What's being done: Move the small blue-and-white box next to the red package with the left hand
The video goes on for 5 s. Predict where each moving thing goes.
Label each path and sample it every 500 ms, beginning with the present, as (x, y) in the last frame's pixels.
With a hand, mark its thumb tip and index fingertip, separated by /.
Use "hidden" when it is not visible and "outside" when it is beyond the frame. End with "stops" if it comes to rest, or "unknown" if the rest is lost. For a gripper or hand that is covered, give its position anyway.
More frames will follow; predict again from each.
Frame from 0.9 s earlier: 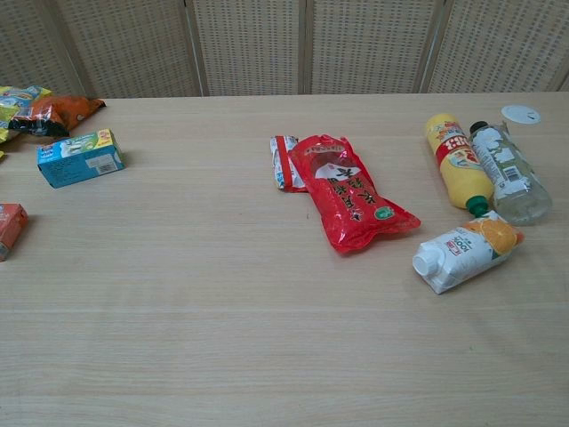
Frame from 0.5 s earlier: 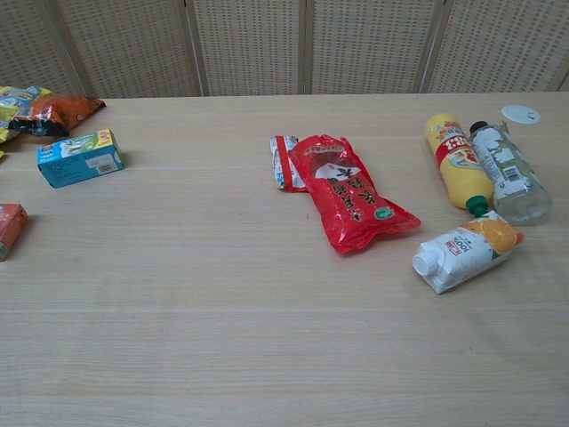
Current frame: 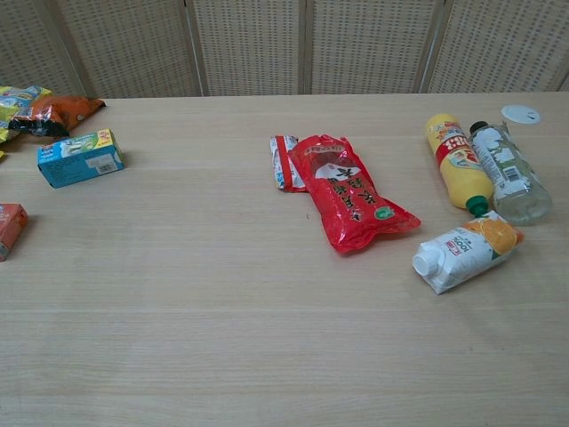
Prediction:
small blue carton box: (80, 158) (80, 158) (80, 158) (81, 158) (82, 159) (123, 163) (171, 178) (204, 208) (210, 214) stops
left robot hand: outside (50, 129)/(62, 91) (88, 138)/(88, 109) (102, 141)/(96, 116) (114, 148)/(102, 127) (157, 140)/(145, 130) (209, 156)/(201, 146) (240, 178)/(241, 163) (216, 170)/(238, 116) (190, 218)/(234, 150) (193, 238)/(239, 170)

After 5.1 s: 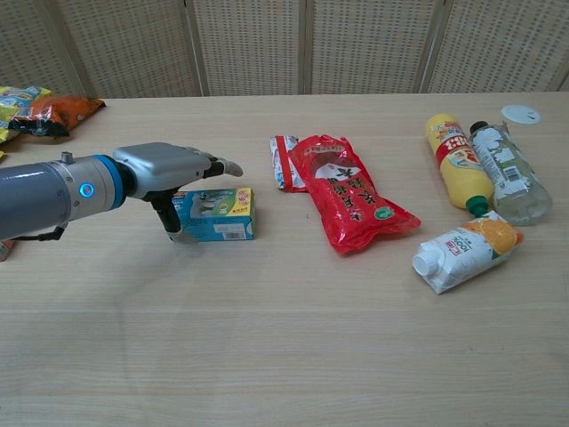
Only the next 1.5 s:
small blue carton box: (210, 214) (216, 198) (205, 110) (182, 9)
left robot hand: (195, 240)/(241, 173) (214, 221)/(246, 170) (210, 129)/(233, 89) (192, 24)/(213, 0)

